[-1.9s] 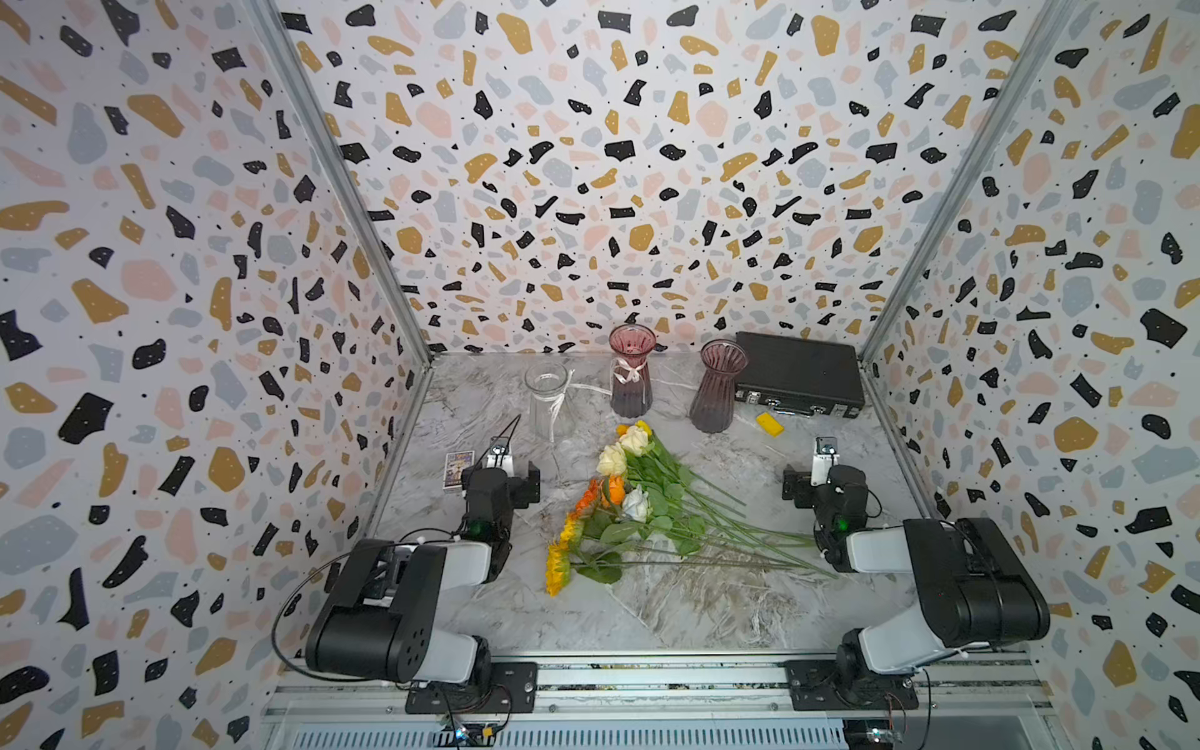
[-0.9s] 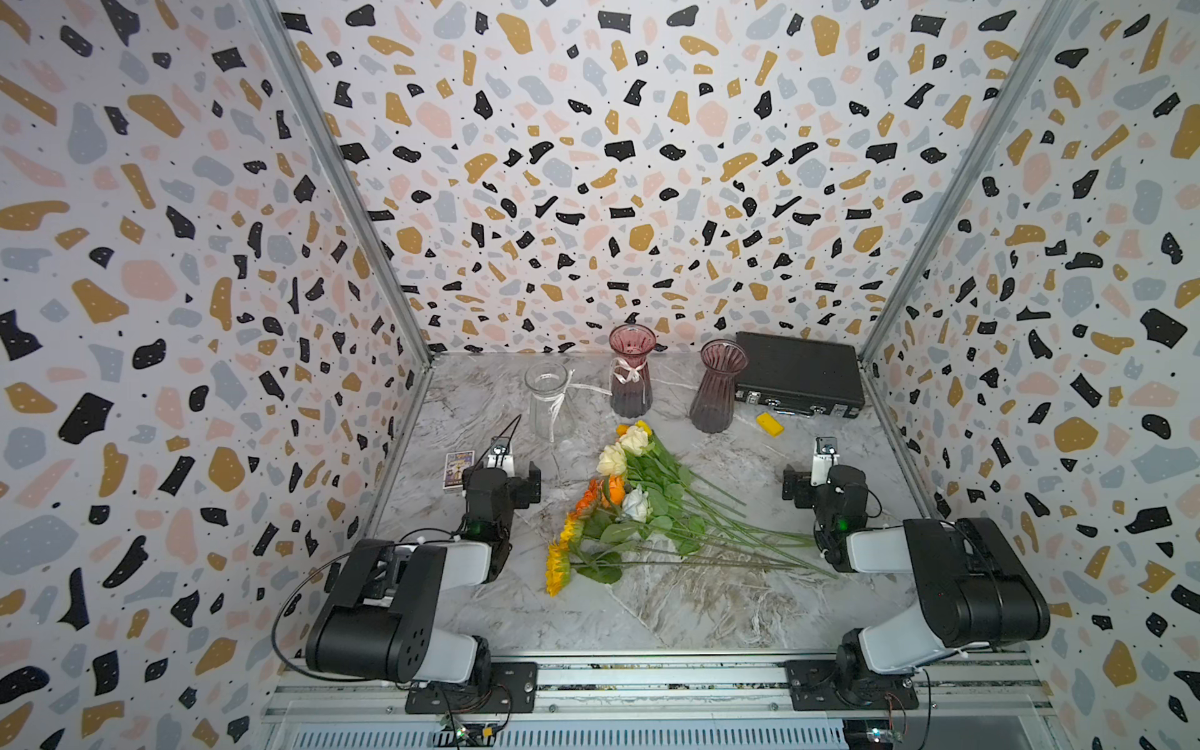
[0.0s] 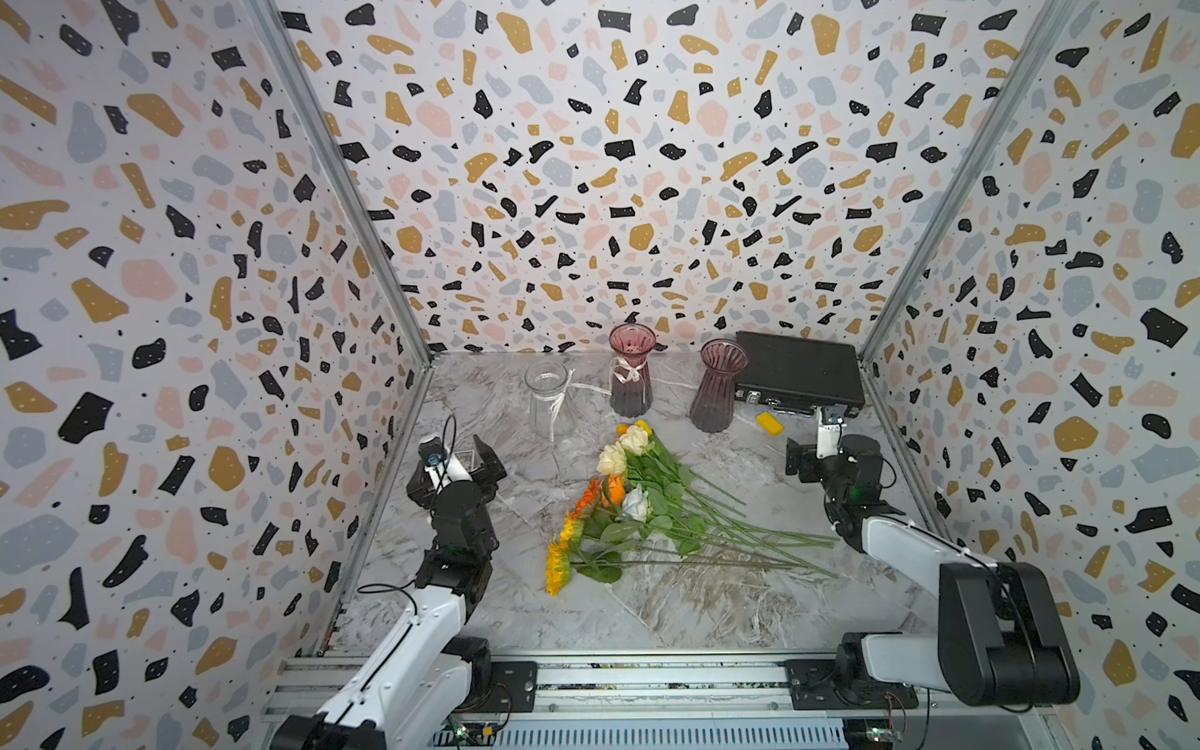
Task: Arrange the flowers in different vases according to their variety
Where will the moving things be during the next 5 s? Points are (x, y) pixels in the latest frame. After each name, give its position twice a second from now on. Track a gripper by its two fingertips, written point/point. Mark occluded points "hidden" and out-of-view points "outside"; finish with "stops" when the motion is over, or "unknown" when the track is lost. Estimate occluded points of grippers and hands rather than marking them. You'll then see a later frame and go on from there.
orange sunflower: (652, 519) (652, 519) (652, 519) (652, 519) (652, 519) (654, 519) (654, 518) (654, 508) (664, 465) (679, 379) (693, 229)
robot's left gripper: (425, 462)/(476, 439) (449, 407)/(507, 394) (485, 470)/(540, 478) (513, 500)/(560, 519) (518, 494)/(563, 522) (519, 494)/(563, 523) (519, 495)/(563, 523) (519, 495)/(563, 524) (510, 494)/(556, 524) (507, 476)/(555, 508) (514, 474)/(561, 498)
robot's right gripper: (790, 441)/(837, 439) (746, 433)/(790, 417) (705, 514)/(732, 480) (666, 553)/(676, 522) (657, 542)/(661, 524) (658, 532)/(663, 516) (660, 530)/(661, 523) (658, 523)/(659, 521) (664, 490)/(665, 488) (679, 411)/(681, 409) (681, 270)/(683, 269)

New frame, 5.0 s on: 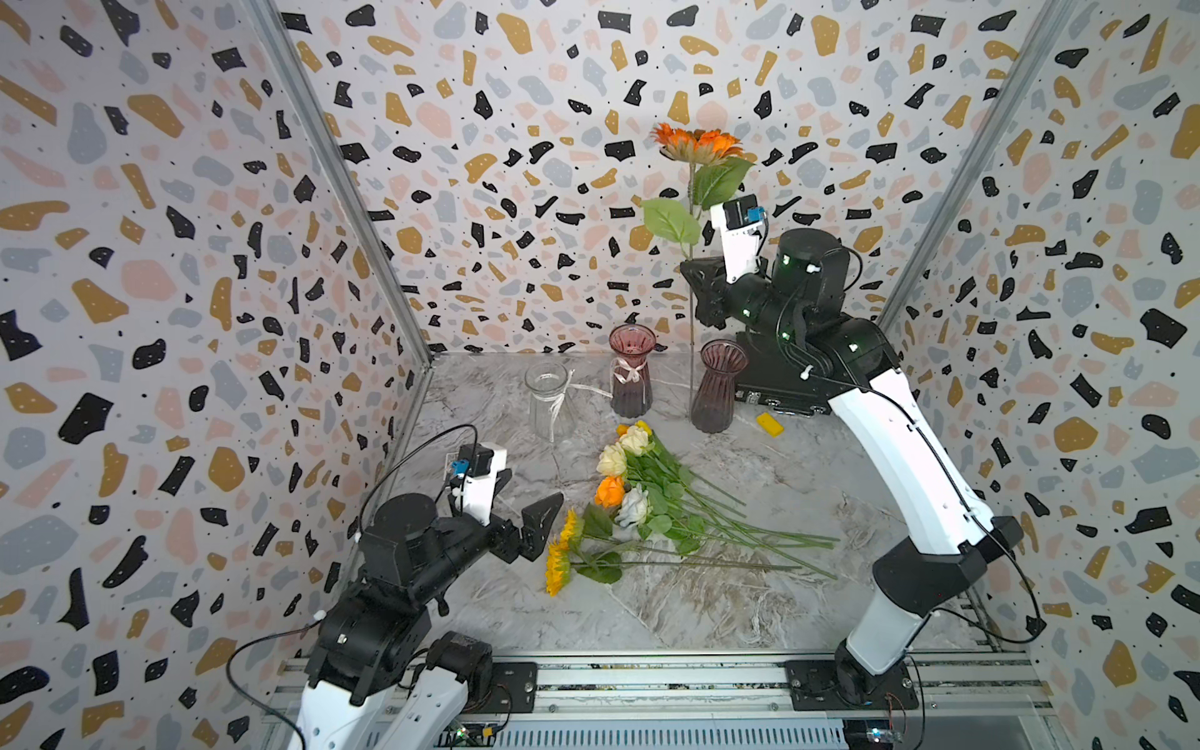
orange sunflower: (694, 219) (681, 171) (677, 182) (657, 241) (648, 266) (647, 274) (648, 277) (644, 274) stops
robot's left gripper: (514, 473)/(561, 498) (517, 469)/(564, 494) (517, 464)/(564, 490) (517, 463)/(564, 490) (518, 464)/(565, 491) (519, 467)/(566, 494) (520, 467)/(566, 494) (520, 468)/(567, 495) (522, 470)/(568, 494) (524, 474)/(570, 494) (504, 496)/(548, 543)
robot's right gripper: (681, 266)/(683, 265) (662, 208)/(664, 207) (658, 215)/(660, 214) (645, 264)/(647, 263) (643, 282)/(645, 282) (642, 293)/(643, 293) (634, 311)/(646, 307) (628, 319)/(650, 312) (633, 338)/(657, 323) (655, 470)/(668, 449) (654, 557)/(661, 538)

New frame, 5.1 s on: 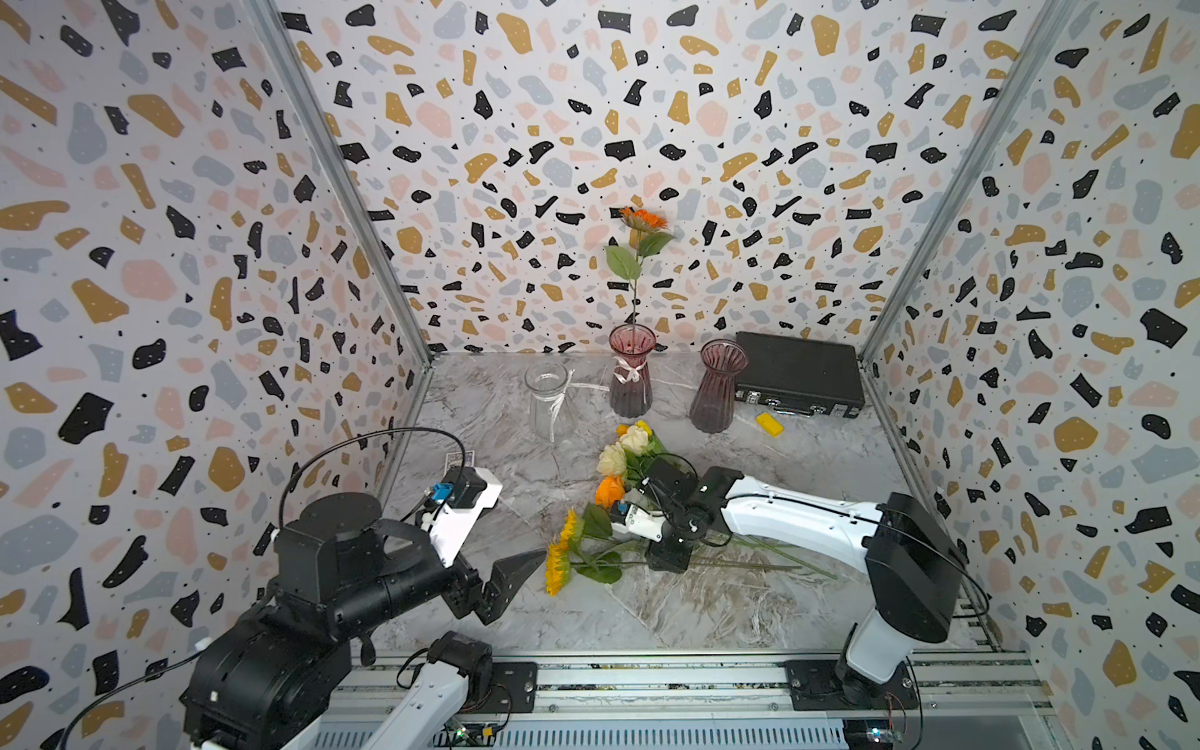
yellow sunflower: (626, 564) (626, 564) (626, 564) (624, 558) (613, 546) (621, 420) (643, 282) (669, 201) (673, 206) (650, 260) (642, 288)
robot's left gripper: (501, 503)/(544, 553) (497, 514)/(540, 566) (497, 517)/(540, 567) (497, 516)/(541, 566) (475, 504)/(526, 548) (455, 501)/(512, 543) (472, 494)/(526, 536) (480, 491)/(533, 531) stops
robot's right gripper: (652, 568)/(658, 550) (644, 574)/(647, 555) (640, 577)/(641, 562) (637, 568)/(638, 566) (631, 562)/(631, 561) (639, 456)/(640, 455) (636, 309)/(637, 309) (664, 217)/(666, 217) (659, 227)/(661, 226) (646, 283)/(648, 282) (636, 304)/(648, 299)

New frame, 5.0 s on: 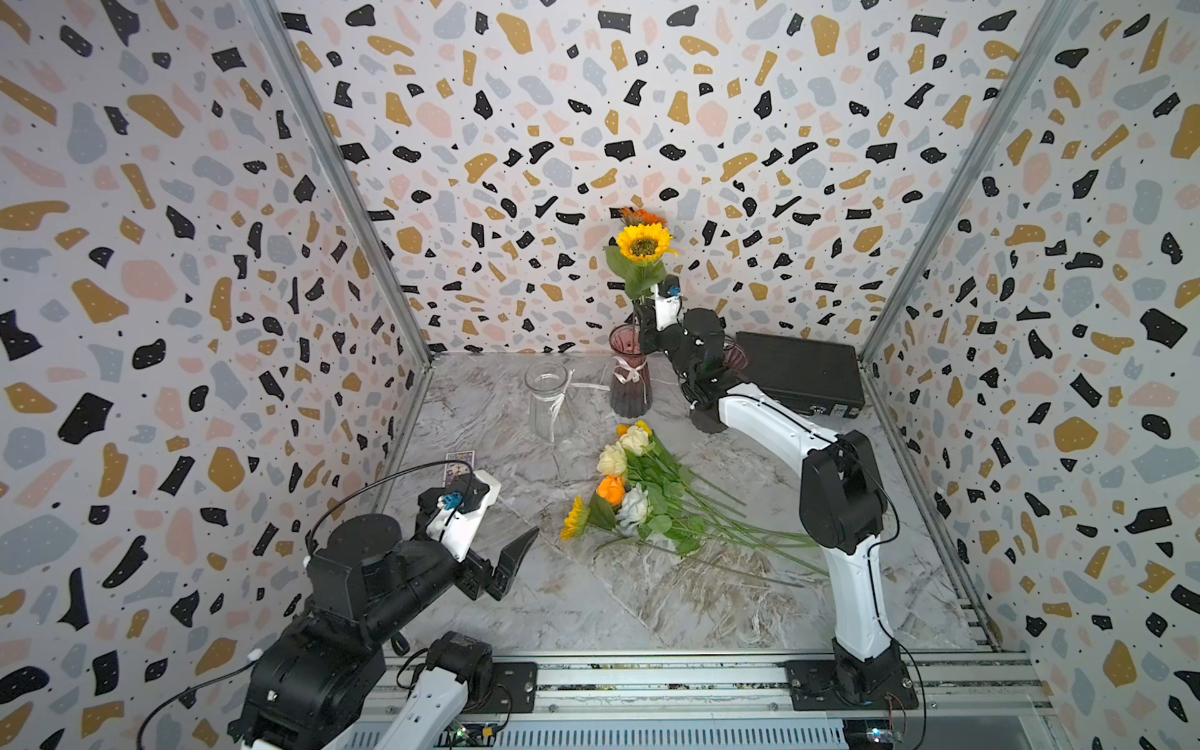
yellow sunflower: (641, 536) (641, 536) (641, 536) (641, 535) (640, 534) (639, 533) (637, 530) (636, 527) (636, 526) (636, 524) (633, 493)
robot's right gripper: (637, 303)/(647, 299) (632, 314)/(651, 307) (636, 350)/(658, 334) (656, 532)/(666, 512) (661, 572)/(669, 551) (648, 563)/(654, 545) (644, 554)/(649, 535) (639, 556)/(644, 539) (645, 544)/(649, 527) (647, 543)/(651, 528) (646, 539)/(646, 538)

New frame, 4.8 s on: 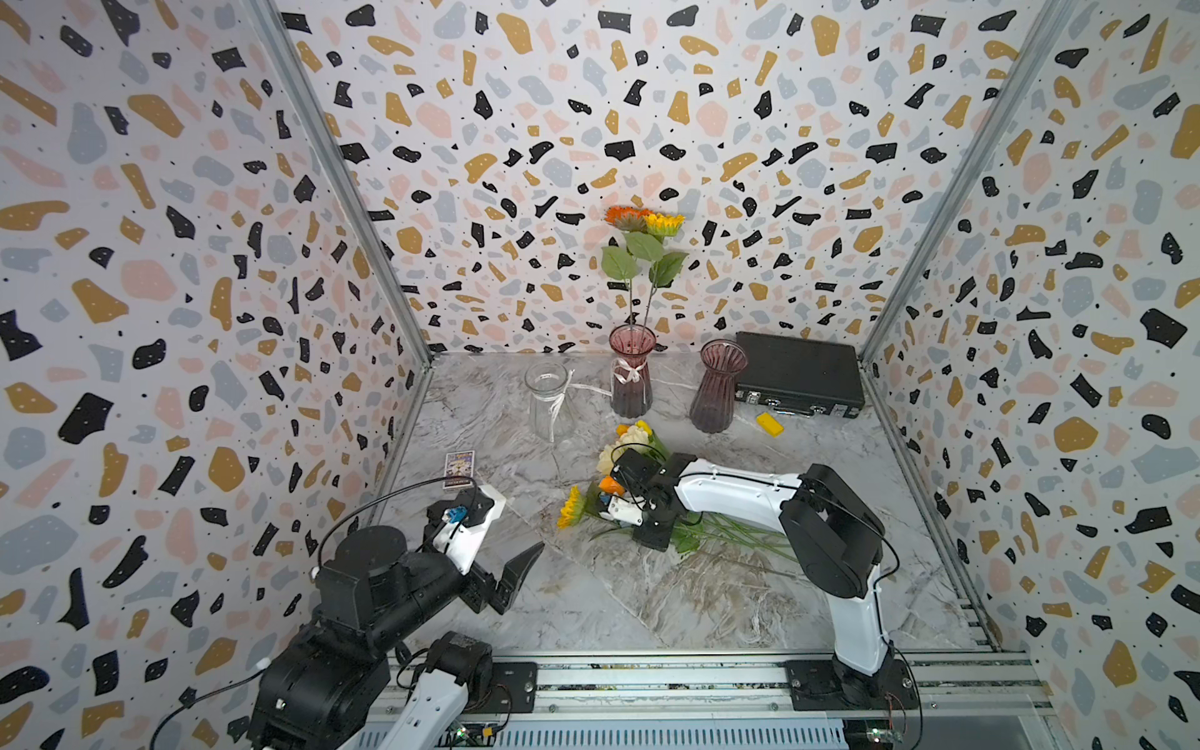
yellow sunflower: (636, 521) (626, 438) (626, 362) (638, 295) (651, 229) (648, 224) (634, 260) (621, 296) (585, 302) stops
robot's left gripper: (495, 503)/(543, 546) (494, 503)/(542, 546) (497, 502)/(544, 546) (500, 497)/(547, 541) (502, 496)/(549, 540) (503, 495)/(550, 538) (504, 496)/(550, 539) (505, 497)/(550, 539) (521, 497)/(563, 538) (535, 489)/(574, 527) (539, 490)/(577, 525)
robot's right gripper: (648, 537)/(648, 537) (630, 504)/(630, 504) (638, 352)/(639, 352) (639, 222)/(639, 222) (642, 220)/(643, 220) (639, 272)/(639, 272) (635, 301)/(636, 300) (627, 328)/(642, 320) (652, 343)/(669, 331) (706, 476)/(716, 463) (704, 523)/(713, 509)

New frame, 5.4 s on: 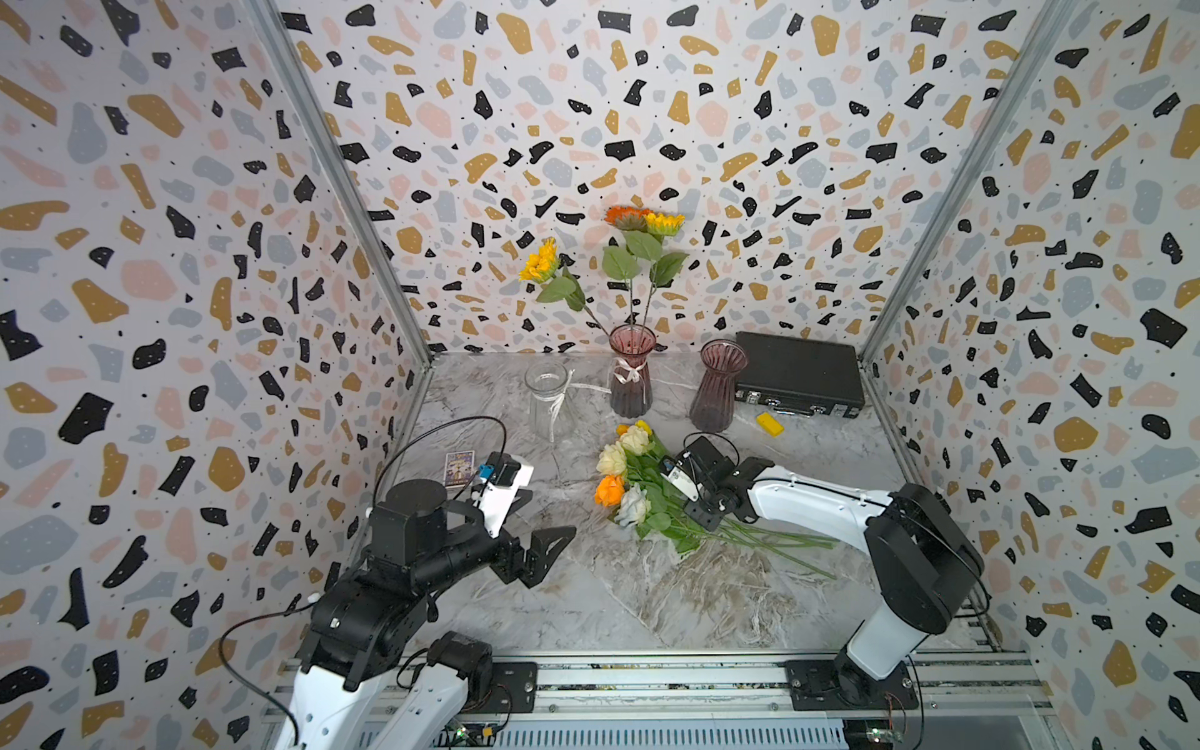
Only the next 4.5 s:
white rose: (690, 486) (690, 486) (689, 484) (693, 456) (694, 411) (720, 303) (759, 210) (775, 183) (758, 224) (746, 262)
robot's left gripper: (535, 497)/(574, 531) (532, 498)/(572, 532) (530, 498)/(571, 531) (527, 500)/(568, 534) (516, 500)/(559, 538) (509, 503)/(553, 543) (510, 501)/(554, 542) (515, 494)/(559, 535) (519, 487)/(563, 526) (525, 483)/(567, 521)
robot's right gripper: (697, 509)/(708, 493) (694, 490)/(700, 482) (691, 492)/(692, 491) (698, 470)/(699, 469) (702, 435)/(704, 433) (710, 356)/(712, 355) (745, 214)/(747, 213) (763, 217)/(765, 217) (740, 265)/(741, 265) (735, 291)/(736, 291)

